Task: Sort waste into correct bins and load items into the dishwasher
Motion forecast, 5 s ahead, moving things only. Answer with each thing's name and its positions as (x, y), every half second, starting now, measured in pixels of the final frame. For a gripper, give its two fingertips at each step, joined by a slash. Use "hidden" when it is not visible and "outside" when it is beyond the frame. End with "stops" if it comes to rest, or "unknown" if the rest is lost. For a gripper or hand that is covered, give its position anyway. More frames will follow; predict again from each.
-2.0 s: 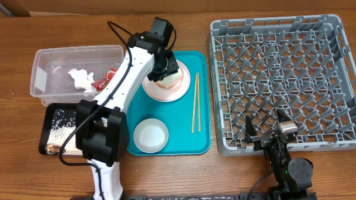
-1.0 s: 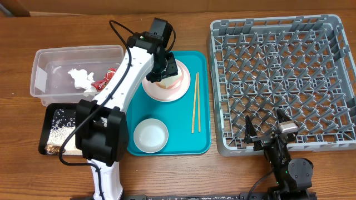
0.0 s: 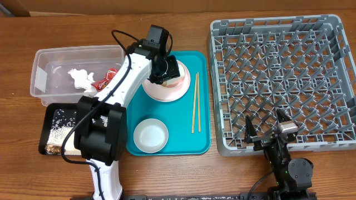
white cup: (171, 74) (170, 74) (170, 73) (170, 62) (174, 57) (175, 63) (178, 63) (178, 64) (179, 65) (183, 67) (190, 70)
robot's left gripper: (169, 77)/(179, 73) (178, 73)/(182, 71) (179, 73)/(180, 73) (170, 56)/(170, 56) (170, 56)/(171, 56) (173, 62)/(173, 62) (174, 63)/(174, 63) (174, 63)/(174, 62) (174, 65)/(174, 65) (175, 63)/(175, 63) (184, 68)/(184, 68)
robot's right gripper: (247, 116)/(276, 110) (247, 116)/(276, 110) (247, 116)/(276, 110) (247, 116)/(276, 110) (247, 116)/(276, 110) (247, 116)/(276, 110) (241, 119)/(268, 110) (245, 120)/(266, 113) (234, 87)/(254, 90) (215, 82)/(228, 74) (209, 77)/(217, 67)

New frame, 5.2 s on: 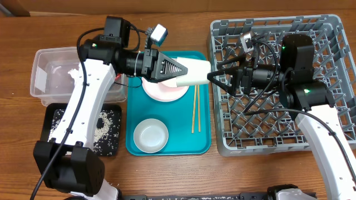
white cup: (193, 72) (194, 72) (194, 73) (194, 73) (195, 73) (198, 75) (197, 74) (201, 68) (230, 58) (244, 53) (242, 54)
robot's left gripper: (187, 70)/(187, 70) (187, 71)/(187, 71) (187, 71)/(187, 71) (187, 71)/(187, 71) (188, 72)/(188, 72) (191, 74)/(191, 74) (191, 74)/(191, 72) (177, 69)/(181, 64) (166, 76)/(181, 70) (145, 76)/(168, 73) (129, 76)/(155, 74)
robot's right gripper: (209, 77)/(217, 67) (209, 86)/(211, 69) (208, 77)/(218, 61) (206, 89)/(206, 70) (205, 93)/(201, 72) (199, 86)/(197, 69) (198, 82)/(198, 69) (199, 72)/(208, 67) (226, 63)/(241, 64) (241, 60)/(258, 62) (235, 62)/(251, 64)

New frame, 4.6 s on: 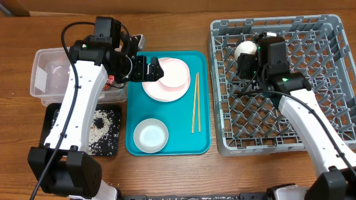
white cup: (246, 52) (241, 55) (237, 57) (234, 57) (228, 63) stops
robot's left gripper: (139, 76)/(163, 74) (128, 76)/(155, 74) stops
robot's right gripper: (240, 60)/(257, 62) (235, 62)/(251, 64) (230, 64)/(247, 66) (228, 66)/(246, 68) (229, 62)/(248, 64) (235, 64)/(239, 65) (230, 61)/(233, 61) (224, 56)/(229, 57) (232, 61)/(233, 61) (232, 57)/(232, 57) (230, 52)/(232, 52)

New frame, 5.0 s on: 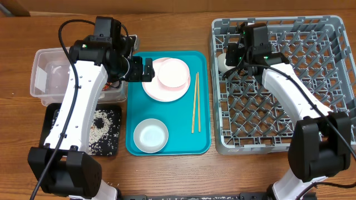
robot's right gripper: (230, 52)/(232, 52) (227, 51)/(235, 51) (221, 60)/(244, 62) (223, 63)/(243, 65) (222, 60)/(242, 62) (224, 63)/(240, 64) (224, 62)/(239, 64) (226, 57)/(240, 58) (225, 60)/(243, 62) (224, 63)/(241, 64) (223, 63)/(242, 58)

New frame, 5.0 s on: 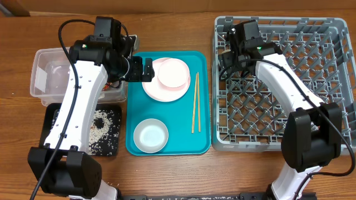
robot's left gripper: (127, 76)/(153, 74) (127, 76)/(153, 74) (127, 76)/(153, 74) (127, 76)/(153, 74) (127, 76)/(153, 74) (127, 75)/(153, 74) (127, 76)/(153, 74) (127, 75)/(153, 74) (127, 75)/(153, 74) (114, 67)/(140, 64) (57, 74)/(84, 61)
robot's right gripper: (223, 63)/(242, 58) (226, 65)/(245, 61) (205, 82)/(222, 84) (212, 93)/(220, 94) (214, 96)/(221, 96) (215, 99)/(222, 99) (216, 100)/(223, 100) (205, 87)/(231, 86) (193, 78)/(217, 79) (181, 88)/(197, 85) (152, 119)/(165, 112)

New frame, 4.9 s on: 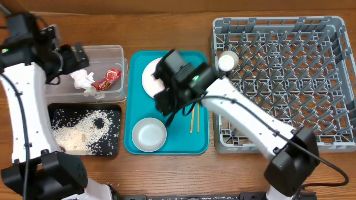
small pink bowl: hidden hidden (173, 74) (173, 74) (173, 74) (173, 74) (173, 74) (173, 74) (180, 72) (182, 56) (235, 38)
robot's right gripper: (158, 108)/(172, 102) (128, 145)/(138, 135) (146, 121)/(156, 112) (156, 87)/(167, 81) (147, 79)/(162, 70) (157, 86)/(168, 80) (160, 86)/(168, 81) (165, 85)/(176, 79) (170, 83)/(173, 81) (166, 64)/(166, 64) (238, 30)/(238, 29)

